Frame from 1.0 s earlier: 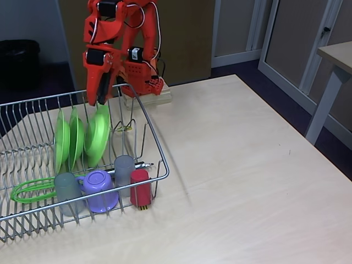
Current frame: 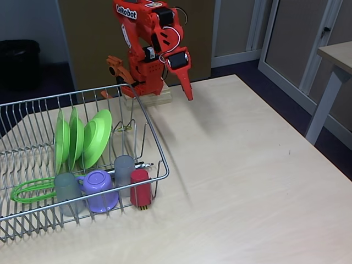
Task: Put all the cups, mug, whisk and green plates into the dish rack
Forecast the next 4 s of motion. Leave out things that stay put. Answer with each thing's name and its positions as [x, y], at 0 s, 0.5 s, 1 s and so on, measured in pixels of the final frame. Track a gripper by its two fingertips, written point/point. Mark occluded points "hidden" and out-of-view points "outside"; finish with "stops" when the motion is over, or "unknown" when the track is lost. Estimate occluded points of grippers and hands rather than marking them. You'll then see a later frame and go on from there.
gripper: [192, 100]/[192, 100] [192, 112]/[192, 112] [183, 114]/[183, 114] stops

